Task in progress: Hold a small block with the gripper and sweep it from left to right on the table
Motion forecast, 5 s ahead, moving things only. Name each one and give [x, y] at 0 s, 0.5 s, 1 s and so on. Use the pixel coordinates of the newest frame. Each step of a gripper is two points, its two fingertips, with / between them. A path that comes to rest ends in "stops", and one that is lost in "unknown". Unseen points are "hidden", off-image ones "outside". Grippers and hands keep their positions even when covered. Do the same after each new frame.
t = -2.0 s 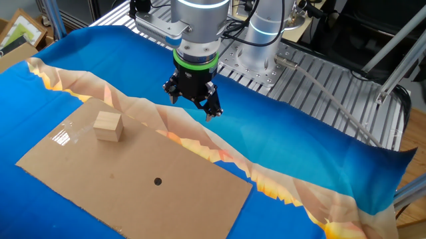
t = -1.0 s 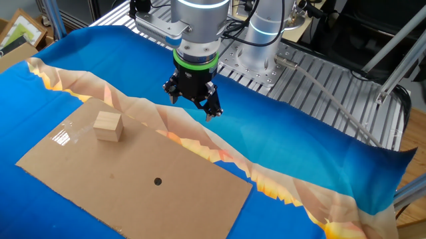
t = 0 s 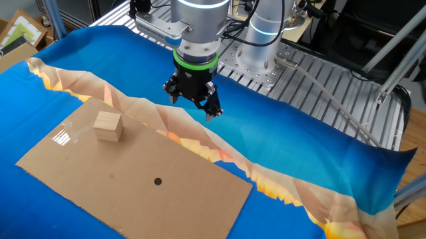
gripper: [199, 126]/[180, 113] [193, 122]/[187, 117] [190, 120]/[190, 120] [190, 120]/[190, 120] [189, 120]/[189, 120] [175, 119]/[175, 119] [156, 112]/[156, 112] [147, 108]/[147, 108] [133, 109]/[133, 109] stops

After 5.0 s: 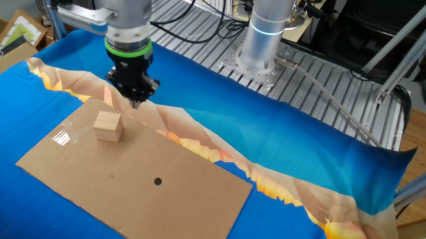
gripper: [133, 112]/[133, 112] [132, 111]/[132, 111] [133, 110]/[133, 110] [121, 108]/[121, 108] [98, 110]/[98, 110] [87, 112]/[87, 112] [87, 111]/[87, 111] [87, 112]/[87, 112] [87, 111]/[87, 111] [87, 112]/[87, 112] [89, 118]/[89, 118]

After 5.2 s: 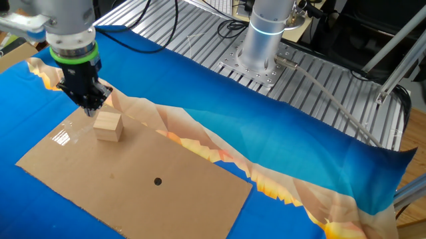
gripper: [89, 117]/[89, 117] [97, 127]/[97, 127] [94, 130]/[94, 130] [96, 132]/[96, 132] [98, 130]/[98, 130] [98, 130]/[98, 130] [101, 131]/[95, 128] [108, 132]/[88, 123] [115, 133]/[84, 119] [115, 136]/[84, 122] [116, 138]/[85, 124]

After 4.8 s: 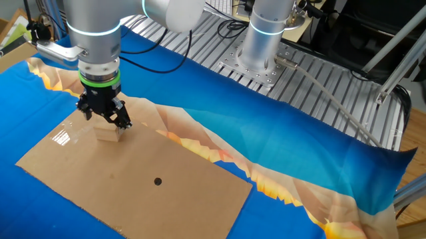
gripper: [116, 137]/[85, 123] [116, 140]/[86, 126] [114, 142]/[83, 128] [113, 142]/[87, 130] [111, 143]/[87, 132] stops

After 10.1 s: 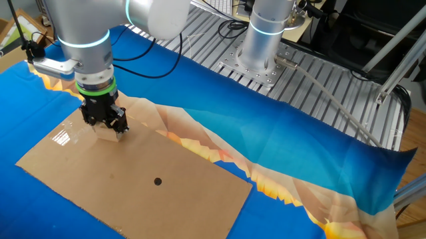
small wooden block: [109, 127] [110, 127] [110, 127] [111, 128] [113, 129] [115, 131] [118, 133] [120, 135] [120, 135] [121, 136] [129, 141]
gripper: [112, 142]/[93, 136] [111, 143]/[93, 136] [111, 143]/[94, 136] [112, 144]/[95, 137] [115, 146]/[98, 138] [117, 148]/[100, 140] [120, 150]/[104, 141] [122, 152]/[106, 143] [124, 154]/[108, 145] [126, 156]/[110, 146] [131, 158]/[115, 148]

